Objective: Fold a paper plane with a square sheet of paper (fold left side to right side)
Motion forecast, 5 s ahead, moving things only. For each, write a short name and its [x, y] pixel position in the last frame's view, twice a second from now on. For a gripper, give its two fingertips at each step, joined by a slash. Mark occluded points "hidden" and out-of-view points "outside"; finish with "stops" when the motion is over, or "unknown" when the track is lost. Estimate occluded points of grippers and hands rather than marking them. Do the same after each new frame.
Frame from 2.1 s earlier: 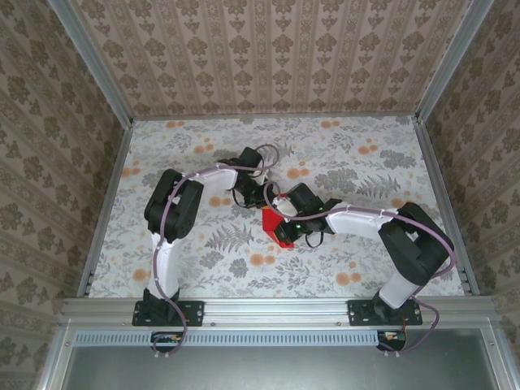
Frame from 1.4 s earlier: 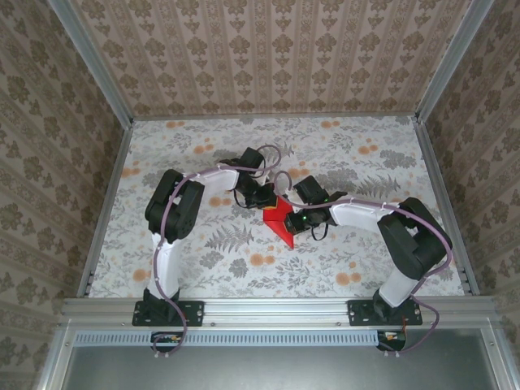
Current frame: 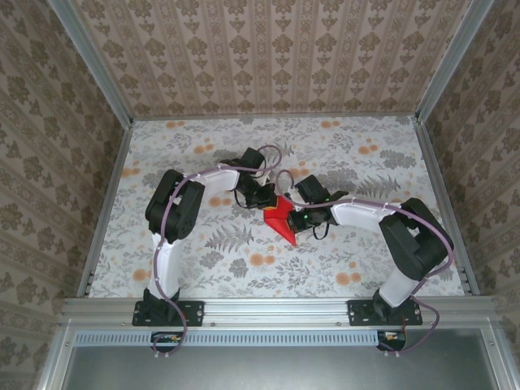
robot's left gripper: [275, 208]/[275, 208] [275, 208]/[275, 208] [275, 208]/[275, 208] [274, 208]/[275, 208] [267, 197]/[269, 197] [278, 218]/[279, 218] [274, 225]/[275, 225] stops
robot's right gripper: [290, 224]/[290, 224] [291, 224]/[291, 224] [292, 227]/[292, 227] [292, 227]/[292, 227] [291, 227]/[291, 227] [291, 227]/[291, 227] [291, 227]/[291, 227] [291, 227]/[291, 227] [292, 221]/[298, 220] [284, 234]/[284, 234] [279, 233]/[280, 233]

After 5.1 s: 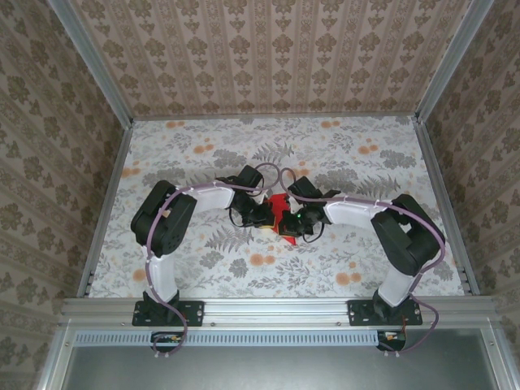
robot's left gripper: [272, 227]/[272, 227] [272, 227]/[272, 227] [272, 226]/[272, 226] [272, 226]/[272, 226] [272, 226]/[272, 226] [272, 226]/[272, 226] [271, 226]/[271, 226] [267, 214]/[271, 214] [273, 208]/[277, 208] stops
robot's right gripper: [280, 234]/[280, 234] [283, 238]/[283, 238] [286, 241]/[287, 241] [285, 229]/[294, 230] [287, 235]/[296, 237] [286, 234]/[293, 235] stops

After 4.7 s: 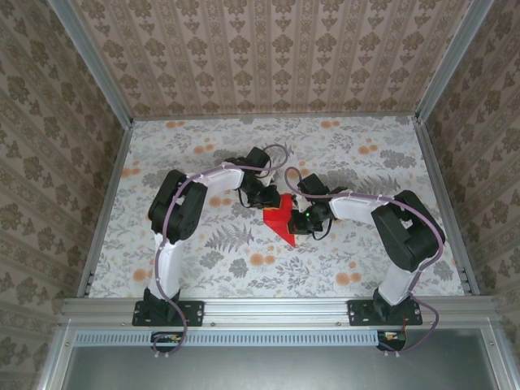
robot's left gripper: [274, 209]/[278, 209] [271, 205]/[278, 204] [268, 221]/[271, 221] [274, 228]/[277, 228] stops
robot's right gripper: [290, 232]/[290, 232] [290, 232]/[290, 232] [290, 232]/[290, 232] [289, 232]/[290, 232] [290, 232]/[290, 232] [291, 224]/[299, 224] [288, 238]/[288, 239] [281, 236]/[281, 236] [283, 239]/[283, 239] [285, 241]/[286, 241] [294, 248]/[294, 248]

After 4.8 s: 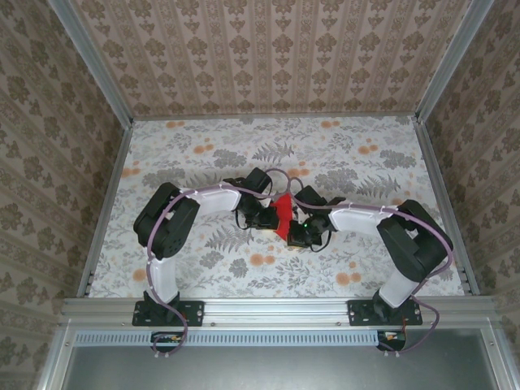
robot's left gripper: [273, 229]/[275, 229] [273, 229]/[275, 229] [273, 229]/[276, 229] [273, 229]/[275, 229] [278, 233]/[280, 233] [276, 233]/[277, 233] [267, 227]/[269, 227] [253, 217]/[255, 217] [243, 215]/[253, 213] [252, 222]/[261, 217] [254, 222]/[264, 217]
robot's right gripper: [290, 246]/[290, 246] [296, 246]/[296, 246] [286, 240]/[286, 240] [287, 241]/[288, 241] [287, 241]/[288, 241] [288, 242]/[288, 242] [287, 240]/[287, 240] [287, 240]/[287, 240] [289, 223]/[303, 222] [285, 221]/[295, 220] [284, 220]/[291, 218]

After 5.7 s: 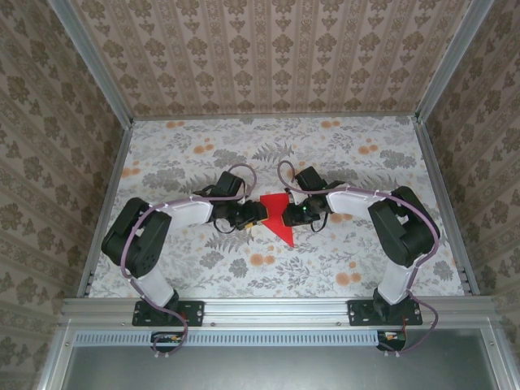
robot's left gripper: [255, 223]/[266, 218] [256, 223]/[267, 218] [258, 223]/[268, 218] [268, 215]/[273, 212] [270, 213]/[274, 211] [270, 212]/[275, 210] [267, 213]/[275, 209] [252, 207]/[262, 201] [261, 219]/[268, 215] [265, 219]/[273, 215] [266, 219]/[274, 215]
robot's right gripper: [285, 222]/[291, 221] [287, 220]/[289, 219] [291, 219]/[291, 219] [291, 218]/[297, 217] [279, 237]/[289, 232] [278, 234]/[287, 229] [282, 231]/[285, 230] [279, 233]/[280, 233] stops

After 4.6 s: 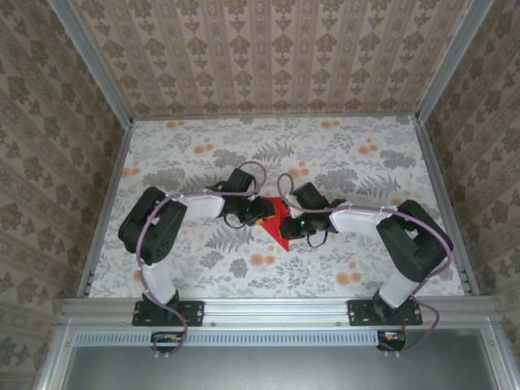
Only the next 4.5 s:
robot's right gripper: [281, 234]/[281, 234] [280, 234]/[283, 234] [280, 221]/[289, 221] [279, 218]/[287, 220] [279, 221]/[281, 222] [285, 222]/[285, 222] stops

